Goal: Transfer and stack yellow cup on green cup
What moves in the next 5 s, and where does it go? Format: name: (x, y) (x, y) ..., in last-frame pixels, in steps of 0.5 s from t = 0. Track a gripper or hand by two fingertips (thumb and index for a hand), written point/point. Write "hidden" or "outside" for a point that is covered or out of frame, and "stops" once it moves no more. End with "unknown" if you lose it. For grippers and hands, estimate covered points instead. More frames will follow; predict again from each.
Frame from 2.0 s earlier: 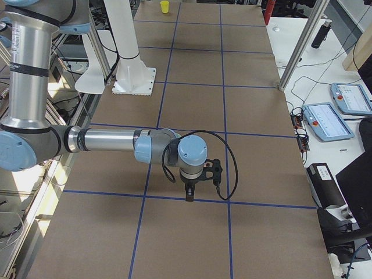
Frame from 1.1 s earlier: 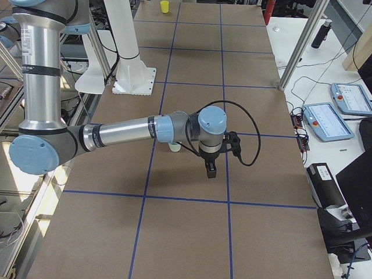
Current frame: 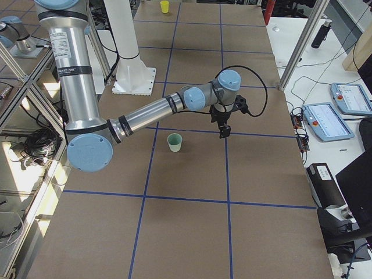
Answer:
human hand: outside outside outside (356, 11)/(359, 16) (354, 11)/(356, 17) (351, 11)/(353, 17) (349, 10)/(351, 17) (349, 10)/(350, 16) (348, 10)/(350, 16) (347, 10)/(349, 16) outside
robot's left gripper: outside outside outside/(185, 4) outside/(177, 3) (163, 3)/(173, 5) (161, 9)/(170, 10) (161, 10)/(170, 11) (161, 7)/(170, 9) stops
robot's right gripper: (213, 121)/(221, 136) (211, 117)/(218, 131) (209, 115)/(217, 129) (210, 113)/(218, 127) (210, 113)/(218, 126) (209, 112)/(217, 126) (209, 112)/(217, 126) (209, 111)/(217, 125) (209, 111)/(217, 125) (208, 110)/(216, 124) (208, 107)/(216, 121)

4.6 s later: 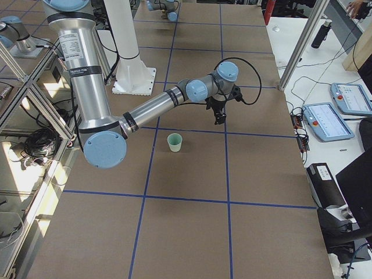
robot's left gripper: (160, 7)/(169, 8) (160, 6)/(168, 7) (160, 2)/(167, 3) outside outside/(186, 0) outside/(207, 1) (220, 0)/(224, 5) (234, 11)/(237, 16) (229, 30)/(227, 33) (211, 49)/(205, 50) (202, 59)/(195, 59)
robot's right gripper: (208, 110)/(216, 123) (208, 107)/(216, 120) (209, 106)/(217, 119) (211, 102)/(219, 115) (214, 99)/(222, 113) (214, 100)/(222, 114) (215, 100)/(222, 114) (215, 100)/(222, 114) (215, 99)/(222, 113) (214, 96)/(220, 110) (208, 78)/(212, 92)

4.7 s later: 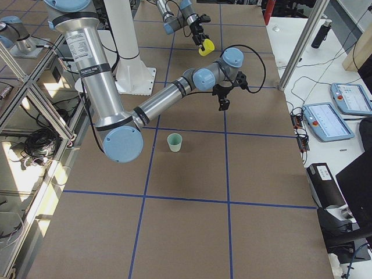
yellow cup: (206, 48) (200, 58) (197, 64) (195, 69) stops
robot's left gripper: (203, 55)/(197, 56) (203, 62)/(196, 62) (202, 68)/(195, 69) (201, 71)/(193, 72) stops
robot's right gripper: (212, 89)/(217, 103) (207, 72)/(210, 86) (205, 65)/(207, 79) (203, 63)/(205, 77) (202, 64)/(203, 77) (202, 65)/(202, 77) (201, 67)/(201, 77) (200, 69)/(200, 78) (199, 69)/(199, 77) stops

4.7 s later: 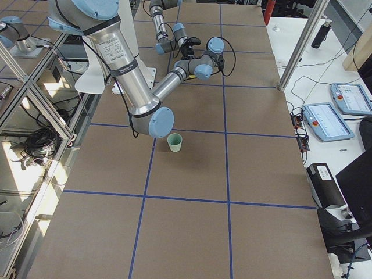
yellow cup: (194, 70) (194, 70) (194, 70) (196, 72) (202, 75) (208, 78) (214, 84) (220, 91) (207, 104) (195, 116) (182, 128)
robot's left gripper: (199, 72)/(191, 73) (199, 73)/(191, 73) (199, 73)/(192, 73) (200, 72)/(190, 72) (200, 71)/(190, 71) (200, 71)/(190, 71) (205, 67)/(196, 68) (217, 51)/(210, 54) (225, 33)/(221, 37) (226, 25)/(222, 30) (226, 25)/(222, 30)
robot's right gripper: (198, 71)/(198, 77) (197, 72)/(198, 77) (197, 73)/(197, 76) (197, 74)/(197, 75) (197, 74)/(197, 75) (207, 80)/(207, 81) (220, 86)/(220, 87) (221, 94)/(221, 95) (210, 112)/(210, 112) (190, 125)/(190, 126) (182, 132)/(182, 133)

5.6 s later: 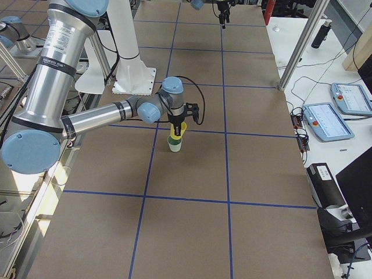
yellow cup: (178, 131) (177, 132) (176, 134) (176, 137) (175, 140) (175, 140) hidden hidden hidden (175, 141) hidden
robot's left gripper: (226, 25)/(223, 30) (226, 25)/(223, 30) (226, 25)/(223, 31) (226, 25)/(223, 31) (227, 24)/(224, 29) (232, 8)/(227, 15) outside/(222, 2) outside/(210, 2) outside/(209, 1) stops
robot's right gripper: (179, 134)/(179, 135) (178, 135)/(178, 136) (178, 137)/(178, 138) (178, 138)/(178, 140) (179, 132)/(179, 143) (183, 133)/(185, 148) (192, 151)/(195, 168) (197, 163)/(199, 182) (194, 172)/(195, 192) (189, 177)/(189, 198) (191, 176)/(190, 197)

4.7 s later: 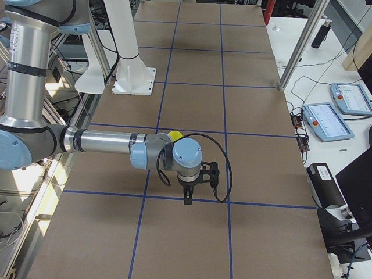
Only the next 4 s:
robot's right gripper: (189, 178)/(189, 199) (192, 172)/(191, 193) (191, 171)/(190, 191) (190, 169)/(189, 189) (199, 167)/(198, 187) (208, 167)/(208, 186) (211, 167)/(212, 187) stops

